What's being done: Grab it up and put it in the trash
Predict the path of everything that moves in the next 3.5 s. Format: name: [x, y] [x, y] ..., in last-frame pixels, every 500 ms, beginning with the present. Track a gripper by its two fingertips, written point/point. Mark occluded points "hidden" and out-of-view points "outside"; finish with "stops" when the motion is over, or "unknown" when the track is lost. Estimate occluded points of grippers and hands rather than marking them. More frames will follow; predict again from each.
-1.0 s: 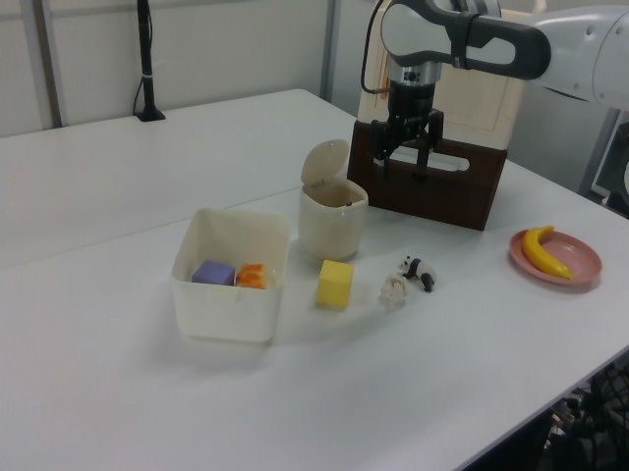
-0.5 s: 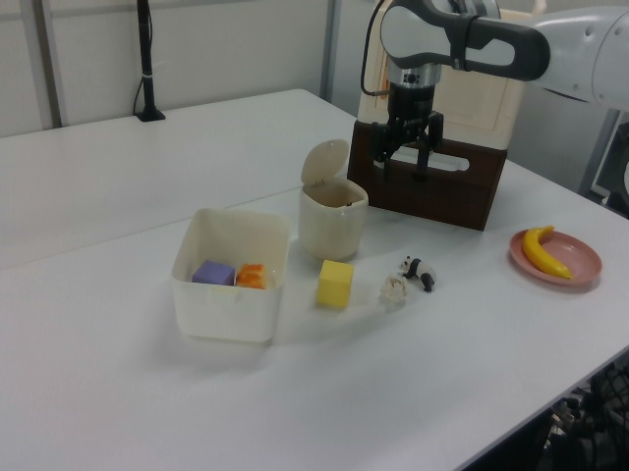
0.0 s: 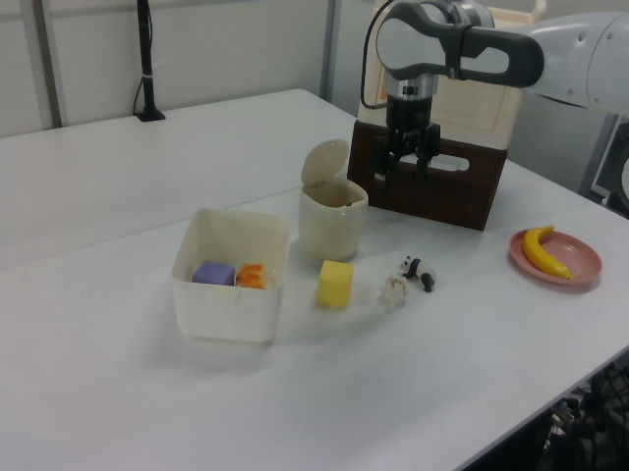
crumpled white paper ball: [394, 289] [394, 289] [394, 289] [395, 288] [395, 272] [378, 204] [369, 158] hidden
gripper: [419, 182]/[384, 193] [417, 217]/[387, 231] [404, 256]/[379, 273] [403, 279]/[385, 295] [396, 274]/[389, 281] [379, 199]/[370, 205] [365, 154]/[351, 159] [364, 157]/[329, 168]

